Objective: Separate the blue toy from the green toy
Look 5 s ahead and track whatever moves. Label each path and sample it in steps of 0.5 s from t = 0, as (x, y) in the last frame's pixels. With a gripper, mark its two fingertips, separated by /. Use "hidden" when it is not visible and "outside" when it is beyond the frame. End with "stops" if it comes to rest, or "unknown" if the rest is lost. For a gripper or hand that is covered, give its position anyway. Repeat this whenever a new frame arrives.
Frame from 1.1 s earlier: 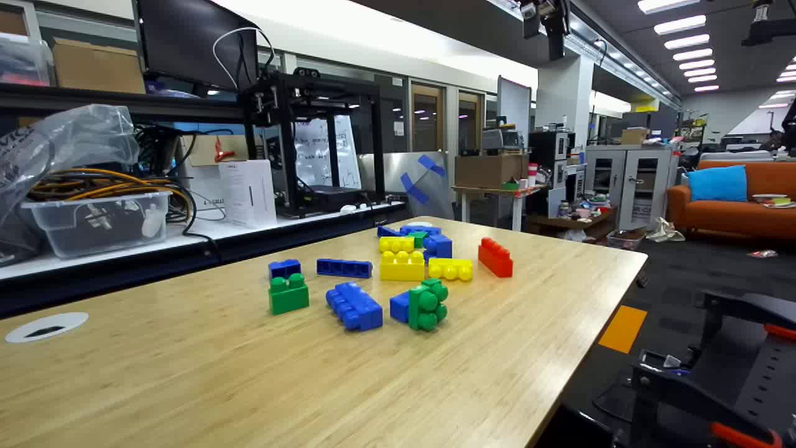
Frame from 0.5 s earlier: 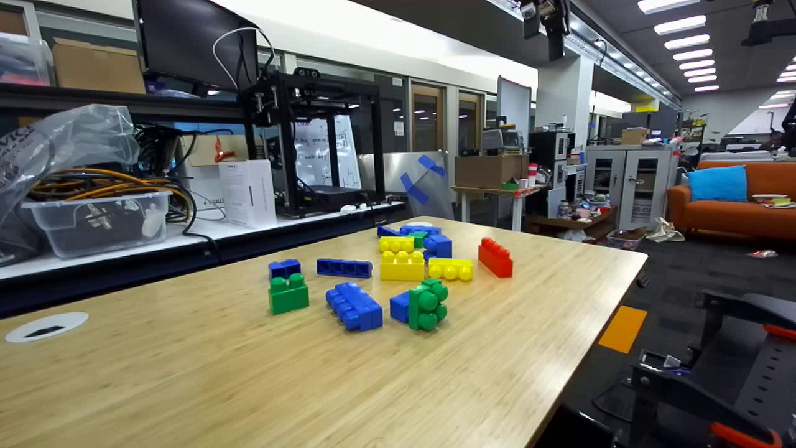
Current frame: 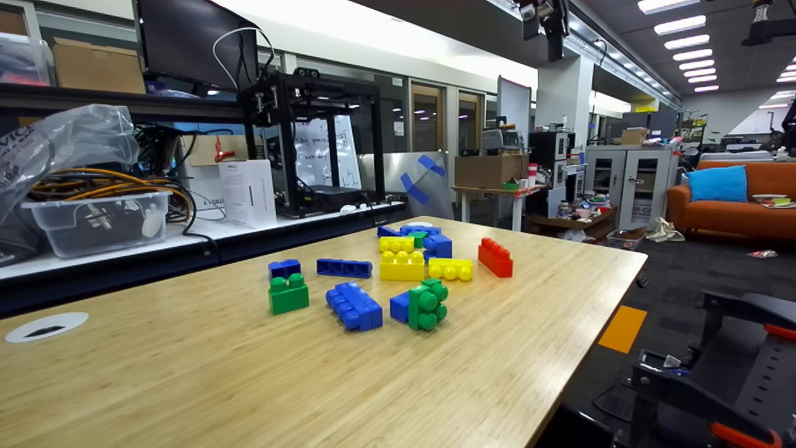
gripper: (554, 60)/(533, 40) (531, 96)/(520, 79) (484, 151)/(488, 145) (468, 166)/(481, 164) (466, 175)/(480, 174) (446, 225)/(465, 234) (425, 255)/(453, 268) (428, 268)/(466, 280) (421, 268)/(460, 280) (417, 284)/(457, 296) (416, 290)/(443, 300)

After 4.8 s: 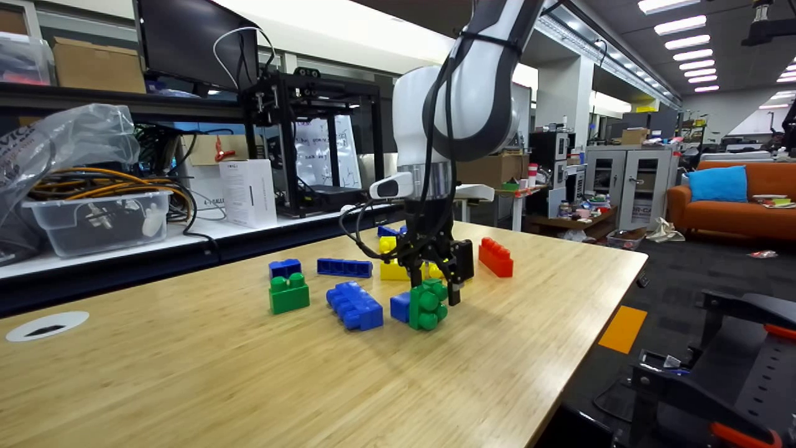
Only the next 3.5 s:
green two-stud block: (423, 310) (424, 311) (431, 315) (438, 319) (445, 321) (464, 327) (483, 333) (483, 333)
green two-stud block: (433, 300) (426, 299) (431, 298) (438, 296) (447, 289) (445, 288) (421, 291) (389, 286)
small blue block: (405, 306) (401, 304) (406, 304) (413, 304) (422, 299) (421, 299) (400, 298) (370, 287)
long blue block: (354, 306) (354, 306) (354, 306) (354, 306) (354, 306) (354, 306) (350, 306) (338, 304)
gripper: (416, 289)/(452, 301) (416, 292)/(434, 298) (415, 294)/(434, 299) (431, 293)/(453, 294) (442, 290)/(464, 286) (444, 295)/(463, 288) (429, 294)/(444, 287) (391, 285)/(402, 285)

